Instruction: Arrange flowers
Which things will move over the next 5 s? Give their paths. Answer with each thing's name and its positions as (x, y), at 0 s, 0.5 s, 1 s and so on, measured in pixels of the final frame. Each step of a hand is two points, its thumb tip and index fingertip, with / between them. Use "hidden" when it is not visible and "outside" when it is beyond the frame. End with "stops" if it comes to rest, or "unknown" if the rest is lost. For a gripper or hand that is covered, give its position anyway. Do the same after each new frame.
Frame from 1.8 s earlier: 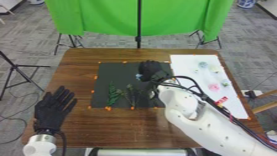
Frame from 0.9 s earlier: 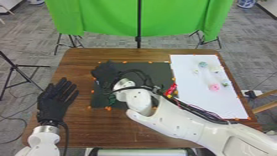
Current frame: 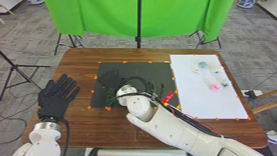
left hand: (52, 81)/(65, 75) (53, 81)/(66, 75) (53, 81)/(66, 75) (52, 82)/(65, 75) (52, 82)/(65, 76) (52, 83)/(66, 77) (52, 83)/(66, 77) (51, 84)/(65, 78) (45, 86)/(59, 80) (40, 87)/(55, 80) (41, 88)/(53, 80)
right hand: (105, 88)/(100, 81) (104, 91)/(99, 85) (104, 91)/(98, 86) (105, 90)/(99, 85) (105, 90)/(98, 84) (104, 89)/(97, 83) (103, 89)/(95, 83) (107, 84)/(102, 76) (135, 65)/(135, 54) (182, 65)/(185, 55) (209, 83)/(213, 74)

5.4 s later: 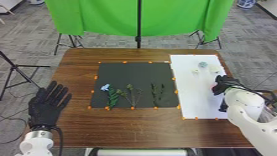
pink flower: (215, 87) (213, 86) (200, 75) (151, 62) (116, 70) (118, 77) (110, 78) (109, 81) (109, 83) (109, 84) (110, 86)
left hand: (42, 89)/(55, 81) (42, 90)/(55, 83) (43, 90)/(57, 84) (46, 89)/(60, 83) (49, 86)/(63, 80) (51, 84)/(64, 78) (51, 80)/(65, 75) (50, 81)/(64, 75) (49, 82)/(63, 76) (48, 83)/(62, 76) (46, 84)/(61, 77)
right hand: (213, 90)/(216, 81) (211, 88)/(214, 81) (200, 78)/(203, 71) (155, 64)/(155, 57) (119, 70)/(115, 63) (120, 77)/(116, 70) (112, 78)/(107, 71) (112, 80)/(106, 73) (112, 81)/(106, 73) (114, 80)/(109, 72) (116, 80)/(111, 71)

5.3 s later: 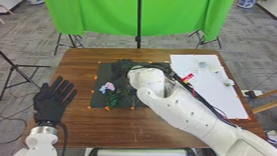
pale blue rose with green base: (229, 83) hidden hidden hidden hidden hidden (176, 67) (136, 70) (127, 79) (125, 83) (124, 87)
left hand: (45, 84)/(61, 77) (44, 86)/(60, 79) (42, 88)/(58, 81) (42, 89)/(57, 82) (42, 90)/(57, 83) (42, 90)/(57, 83) (43, 90)/(57, 83) (46, 88)/(61, 81) stops
right hand: (117, 79)/(113, 70) (172, 73)/(166, 66) (216, 73)/(210, 69) (226, 84)/(223, 80) (227, 90)/(224, 86) (210, 82)/(209, 77) (176, 70)/(177, 63) (138, 72)/(136, 66) (128, 80)/(126, 73) (126, 81)/(124, 74) (123, 83)/(121, 74)

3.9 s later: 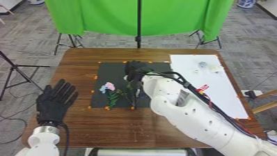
pale blue rose with green base: (127, 78) (126, 82) (124, 86) (124, 88) stops
right hand: (129, 80)/(126, 73) (126, 81)/(124, 74) (124, 82)/(122, 74) (143, 75)/(140, 68) (184, 67)/(181, 64) (198, 74)/(196, 71) (192, 78)/(192, 73) (189, 78)/(189, 73) (171, 81)/(170, 76) (149, 85)/(147, 80) (135, 88)/(132, 82)

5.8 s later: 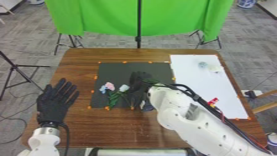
large cream flower: (215, 68) (215, 68) (215, 68) hidden hidden (212, 69) (194, 71) (176, 72) (166, 76) (160, 80) (157, 82)
right hand: (134, 91)/(131, 85) (136, 88)/(134, 80) (149, 81)/(147, 73) (206, 62)/(203, 57) (212, 70)/(210, 66) (213, 77)/(212, 72) (196, 73)/(195, 67) (179, 69)/(178, 63) (172, 67)/(172, 59) (172, 66)/(172, 56) (186, 59)/(187, 48)

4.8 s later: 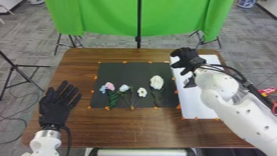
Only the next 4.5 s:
round blue daisy: hidden (203, 65) hidden hidden hidden (179, 72) (172, 84) (167, 92) (166, 97) (165, 95)
right hand: (172, 66)/(171, 55) (196, 60)/(194, 55) (201, 67)/(198, 63) (194, 72)/(192, 66) (185, 72)/(182, 66) (175, 72)/(173, 66) (169, 84)/(166, 78) (164, 90)/(160, 84) (163, 90)/(159, 81) (165, 87)/(161, 78)

